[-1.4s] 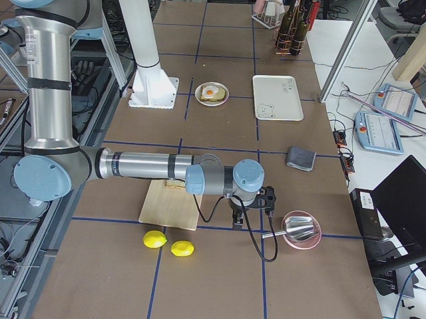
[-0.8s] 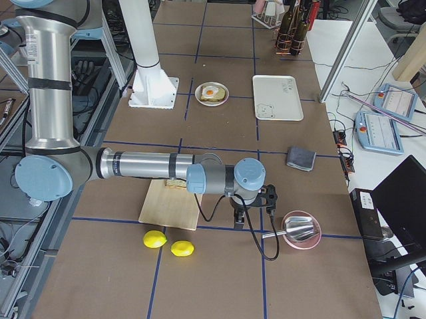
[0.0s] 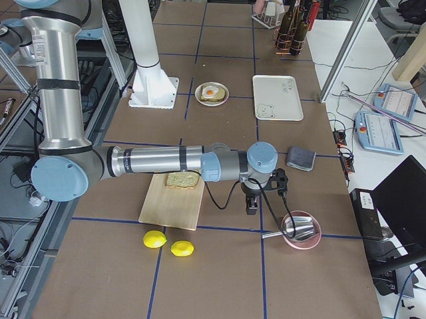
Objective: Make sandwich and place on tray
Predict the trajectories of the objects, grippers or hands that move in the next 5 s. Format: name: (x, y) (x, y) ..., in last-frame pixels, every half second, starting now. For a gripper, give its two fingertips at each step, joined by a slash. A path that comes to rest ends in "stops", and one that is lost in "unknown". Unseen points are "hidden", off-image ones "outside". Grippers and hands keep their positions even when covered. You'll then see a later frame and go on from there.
robot's left gripper: outside/(252, 1) (256, 2)/(252, 6) (252, 15)/(250, 18) (247, 23)/(245, 25) stops
robot's right gripper: (250, 182)/(252, 204) (249, 178)/(250, 200) (240, 183)/(238, 205) (219, 187)/(217, 208) (201, 176)/(197, 195) (187, 173)/(184, 191) (182, 176)/(181, 191) (180, 178)/(178, 192) (178, 180)/(177, 192) (178, 180)/(177, 192) (178, 184)/(177, 188)

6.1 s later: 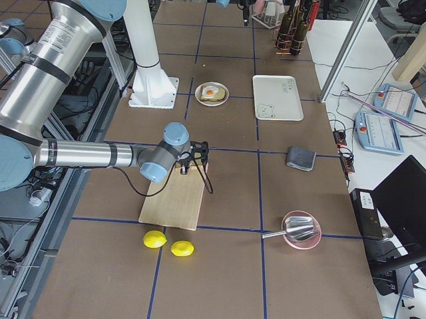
slice of bread: (190, 161) (204, 133) (218, 105) (226, 84) (216, 86) (213, 88) (213, 89) (214, 90) hidden hidden hidden
robot's left gripper: (245, 24)/(244, 26) (245, 24)/(244, 26) (246, 25)/(244, 27) (246, 25)/(245, 27) (246, 25)/(245, 27) (246, 25)/(245, 27) (247, 25)/(245, 27) (248, 26)/(247, 28) (241, 44)/(241, 46) (227, 64)/(227, 68) (217, 75)/(217, 78)
robot's right gripper: (187, 166)/(187, 167) (202, 141)/(202, 142) (223, 107)/(223, 109) (217, 83)/(217, 84) (207, 87)/(207, 88) (209, 89)/(209, 91) (210, 92)/(210, 93) (213, 88)/(212, 98) (221, 94)/(218, 107) (230, 106)/(230, 119) (235, 114)/(236, 128)

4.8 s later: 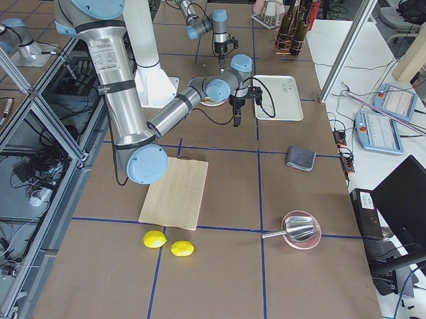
slice of bread: hidden hidden hidden hidden (215, 85) (224, 81) (254, 81) (273, 83) (282, 86) (282, 87) (281, 89)
white plate with egg toast: (212, 94) (212, 94) (212, 94) (212, 93) (213, 91) (222, 87) (252, 86) (271, 89) (280, 92) (279, 93) (278, 95)
robot's left gripper: (221, 71)/(221, 75) (212, 79)/(212, 82) (209, 84)/(209, 86) (208, 85)/(208, 86) (210, 83)/(210, 84) (220, 79)/(220, 79) (243, 79)/(244, 79) (261, 83)/(261, 83) (263, 88)/(264, 88) (261, 90)/(263, 90) (257, 78)/(266, 79)
robot's right gripper: (234, 112)/(235, 126) (235, 115)/(237, 129) (236, 115)/(237, 129) (236, 114)/(237, 129) (235, 119)/(237, 134) (234, 132)/(237, 147) (234, 136)/(237, 152) (236, 139)/(238, 156) stops

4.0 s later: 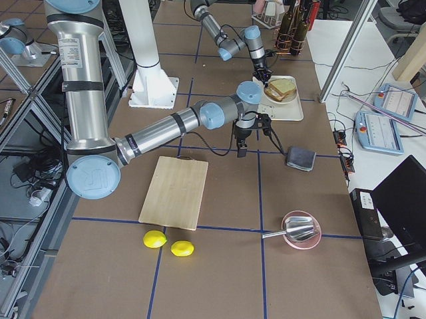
robot's left gripper: (263, 88)/(264, 88) (261, 90)/(263, 90) (257, 79)/(266, 79) (255, 54)/(262, 57) (256, 26)/(256, 33) (258, 8)/(257, 15) (256, 8)/(255, 14) (249, 2)/(248, 10) outside outside outside
robot's right gripper: (237, 139)/(239, 156) (237, 139)/(240, 156) (239, 138)/(241, 155) (244, 143)/(246, 161) (250, 165)/(253, 184) (248, 176)/(250, 197) (248, 183)/(249, 204) (247, 184)/(248, 205) (244, 188)/(243, 210) (240, 193)/(238, 216) (235, 197)/(232, 220)

